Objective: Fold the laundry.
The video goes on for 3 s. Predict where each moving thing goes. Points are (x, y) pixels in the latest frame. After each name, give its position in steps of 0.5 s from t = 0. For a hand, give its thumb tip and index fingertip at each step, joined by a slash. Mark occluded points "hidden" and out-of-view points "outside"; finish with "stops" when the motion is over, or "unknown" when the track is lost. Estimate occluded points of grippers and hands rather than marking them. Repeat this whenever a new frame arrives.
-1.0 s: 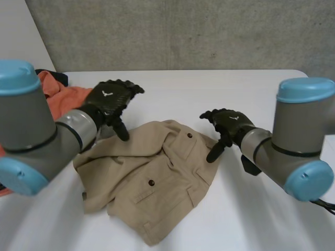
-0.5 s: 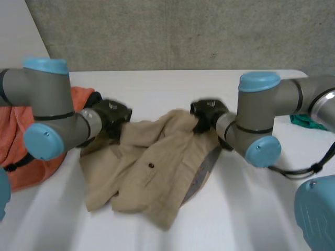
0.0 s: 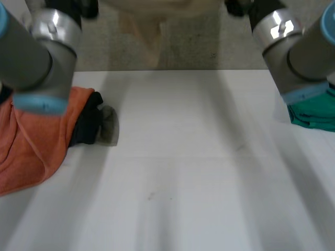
khaki shorts: (157, 13) (167, 128) (170, 130) (170, 125) (178, 109) (186, 21) (183, 110)
left robot hand: (90, 15)/(96, 9) (119, 178)/(136, 137) (116, 144)/(130, 110) (122, 130)/(132, 113) (89, 90)/(97, 73) outside (129, 149)/(140, 128)
right robot hand: (234, 13)/(228, 6) (230, 162)/(209, 130) (240, 139)/(227, 111) (237, 127)/(230, 114) (271, 79)/(259, 63) outside (239, 122)/(230, 107)

